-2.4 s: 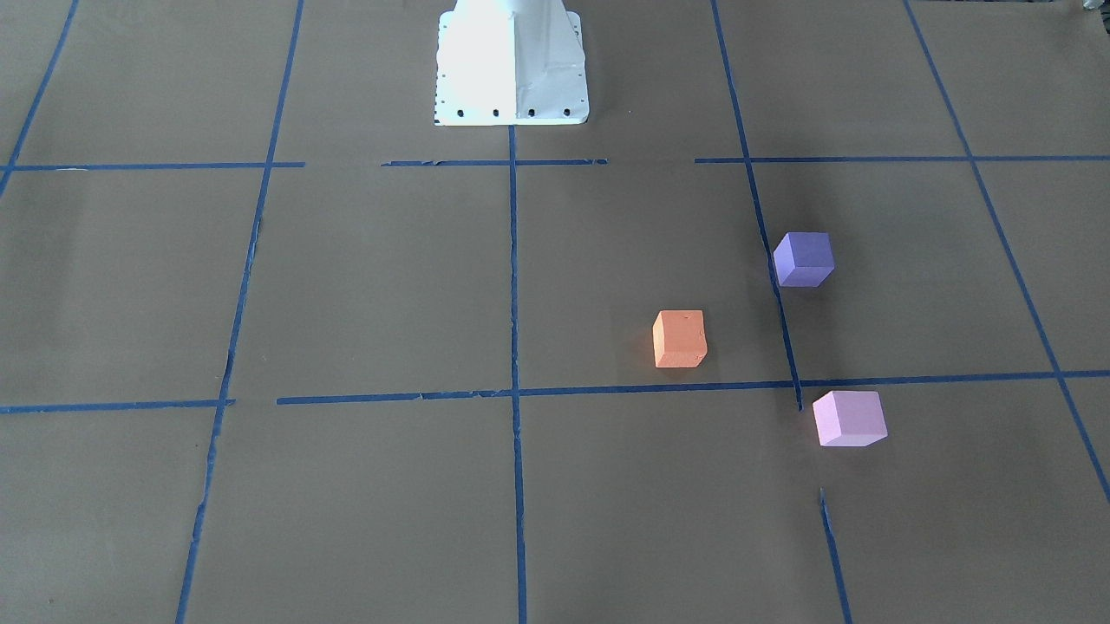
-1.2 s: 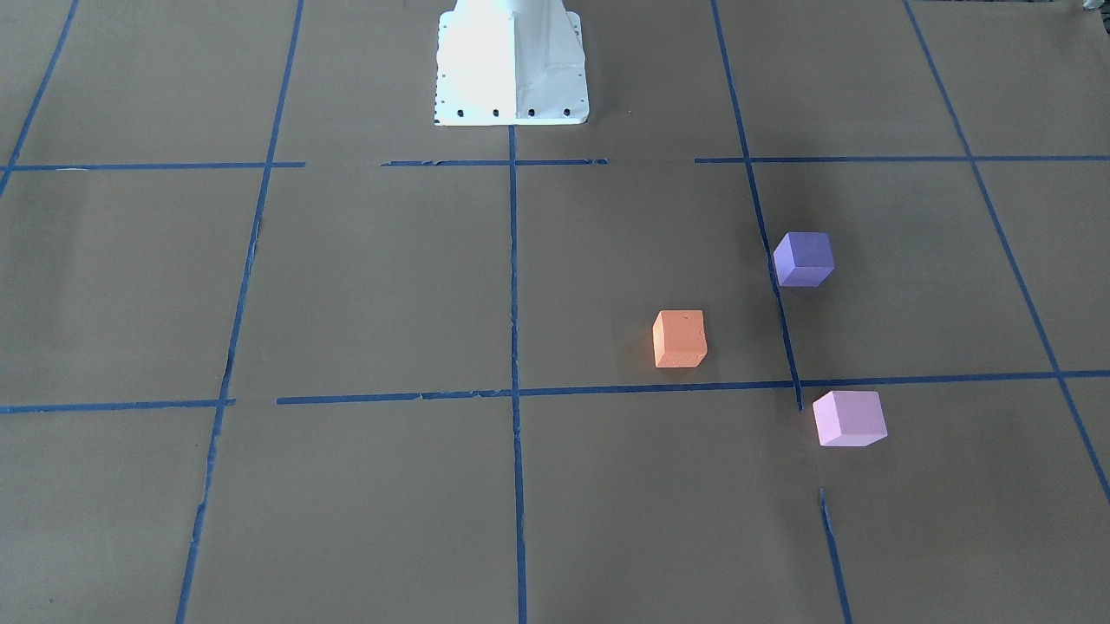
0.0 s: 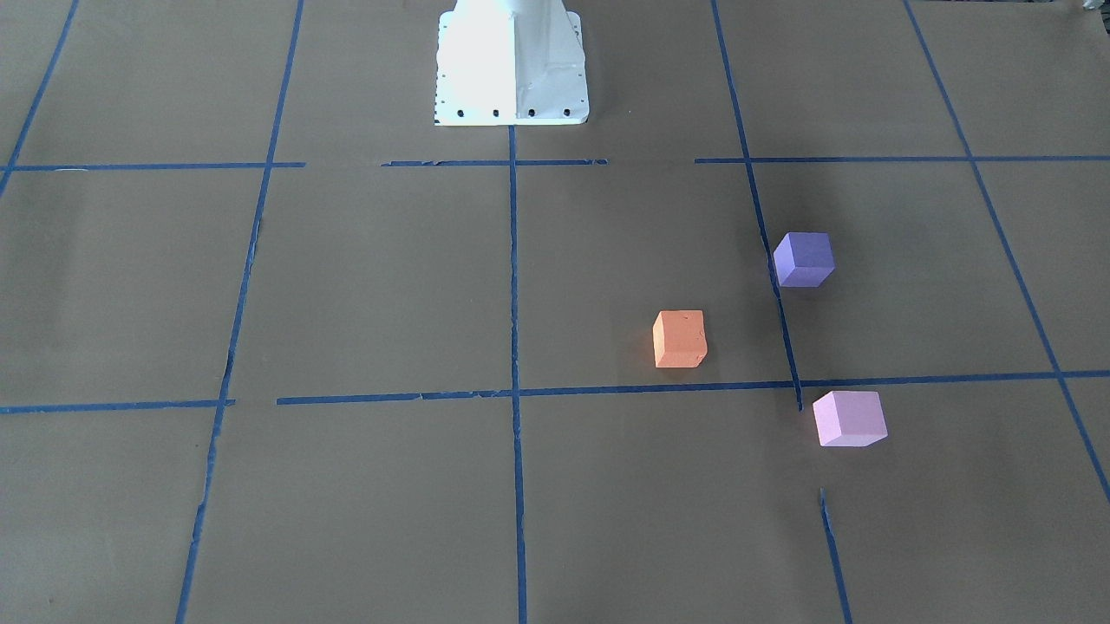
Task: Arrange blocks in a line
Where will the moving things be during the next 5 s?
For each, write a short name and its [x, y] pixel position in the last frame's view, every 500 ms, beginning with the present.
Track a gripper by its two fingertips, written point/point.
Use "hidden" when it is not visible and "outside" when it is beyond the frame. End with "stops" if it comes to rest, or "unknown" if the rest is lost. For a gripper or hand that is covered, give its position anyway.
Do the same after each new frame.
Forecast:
orange block: [680, 338] [680, 338] [680, 338] [680, 338] [680, 338] [680, 338] [680, 338] [686, 337] [698, 336] [711, 335] [784, 333]
robot's left gripper: outside [1020, 322]/[951, 308] [772, 329]/[708, 310] [711, 322]/[648, 308] [708, 328]/[645, 322] [709, 332]/[646, 328] [707, 340]/[645, 335] [704, 347]/[647, 343] [691, 348]/[652, 345] [715, 339]/[679, 337] [836, 344]/[798, 342]

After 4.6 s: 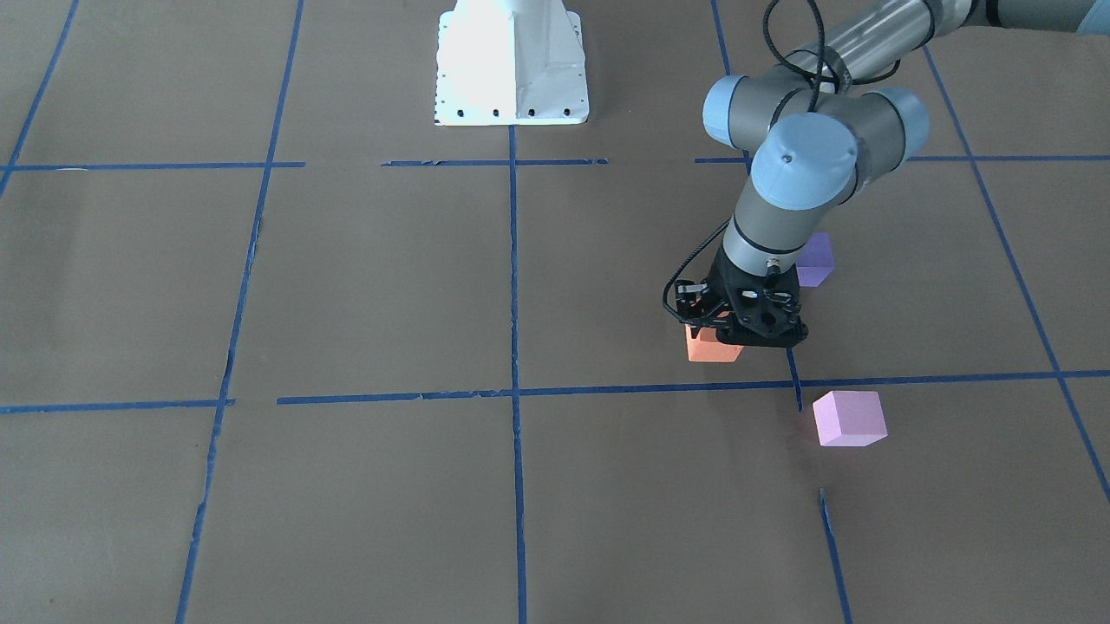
orange block: [713, 335] [801, 332] [851, 332] [839, 335] [831, 337] stops
robot's left gripper: [733, 339]/[696, 337] [857, 342]/[819, 342] [865, 332]/[829, 331] [855, 343]/[820, 342] [840, 346]/[807, 345] [837, 347]/[804, 346] [838, 346]/[805, 346] [839, 346]/[806, 346] [844, 345]/[804, 345] [854, 341]/[797, 340] [873, 322]/[811, 318]

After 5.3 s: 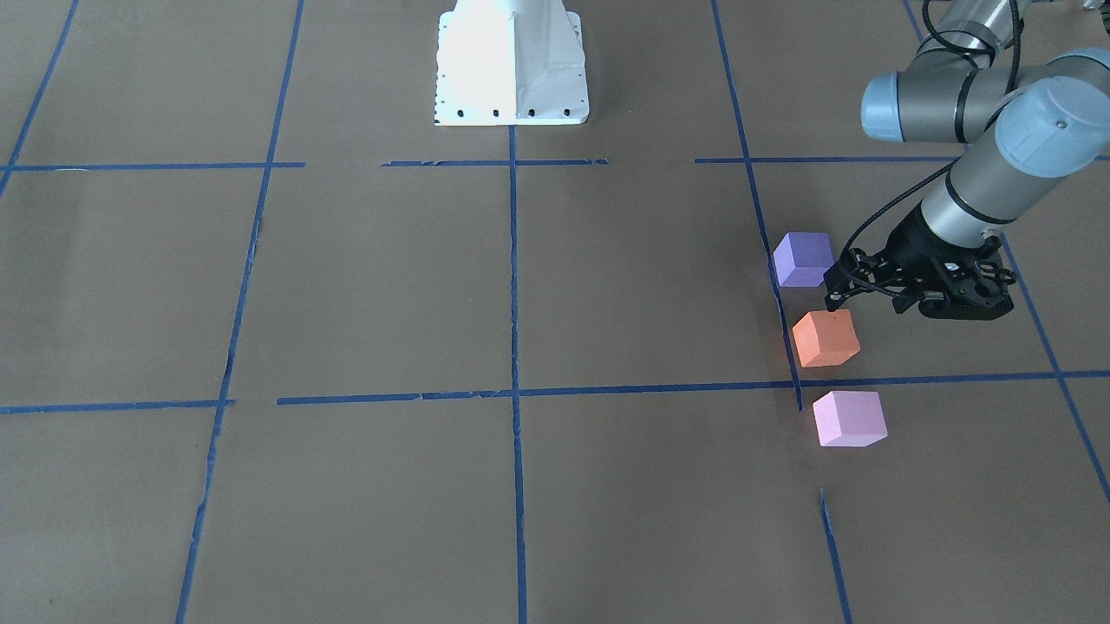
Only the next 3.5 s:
robot's left gripper: [892, 313]/[829, 309] [1011, 321]/[941, 316] outside outside outside outside outside outside

